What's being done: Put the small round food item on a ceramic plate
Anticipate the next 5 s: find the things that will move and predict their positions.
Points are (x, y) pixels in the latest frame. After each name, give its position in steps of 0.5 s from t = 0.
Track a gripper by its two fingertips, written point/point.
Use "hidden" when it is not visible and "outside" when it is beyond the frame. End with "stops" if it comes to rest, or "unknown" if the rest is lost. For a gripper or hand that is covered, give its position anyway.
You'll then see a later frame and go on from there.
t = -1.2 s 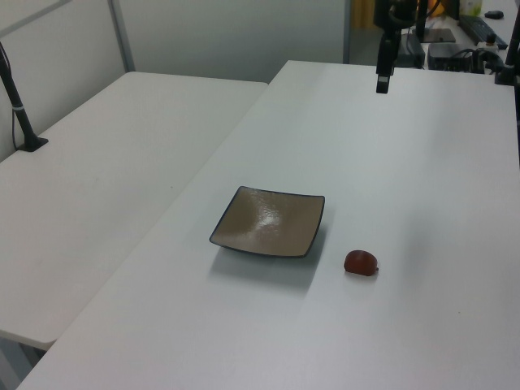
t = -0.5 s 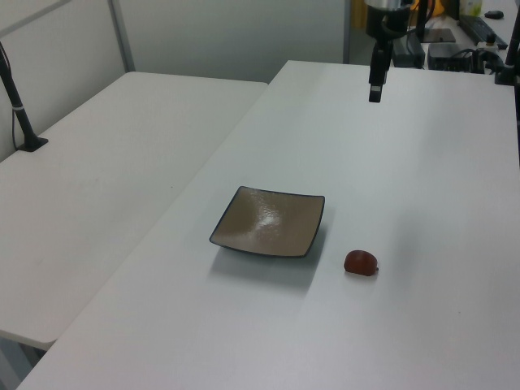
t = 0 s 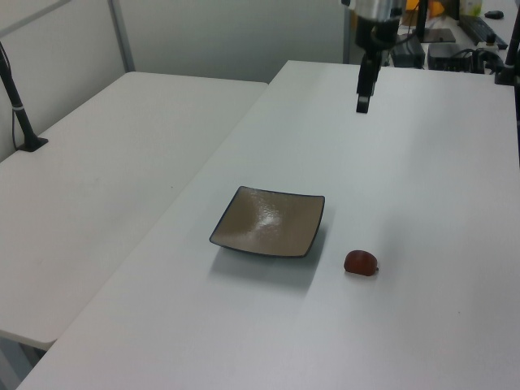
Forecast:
small round reddish-brown food item: (361, 263) (361, 263) (361, 263) (361, 263) (361, 263) (361, 262) (361, 259) (355, 235) (344, 194) (331, 157) (306, 171)
gripper: (369, 97)/(363, 113) (365, 138)/(359, 158) (359, 188)/(346, 210) (369, 223)/(357, 248) (370, 238)/(360, 264) (371, 244)/(363, 272) (368, 260)/(366, 269) (359, 250)/(357, 255) (348, 186)/(346, 191) (338, 158)/(336, 163) (309, 174)/(308, 179)

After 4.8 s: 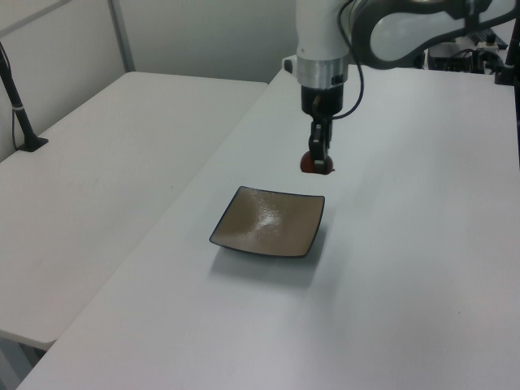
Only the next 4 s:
small round reddish-brown food item: (317, 163) (289, 183) (271, 212) (267, 223) stops
gripper: (323, 167)/(322, 172) (294, 188)/(292, 193) (277, 217)/(275, 222) (274, 223)/(271, 231) (276, 217)/(268, 238) (295, 156)/(286, 176) (365, 73)/(353, 91) (403, 57)/(390, 71) (392, 60)/(382, 74)

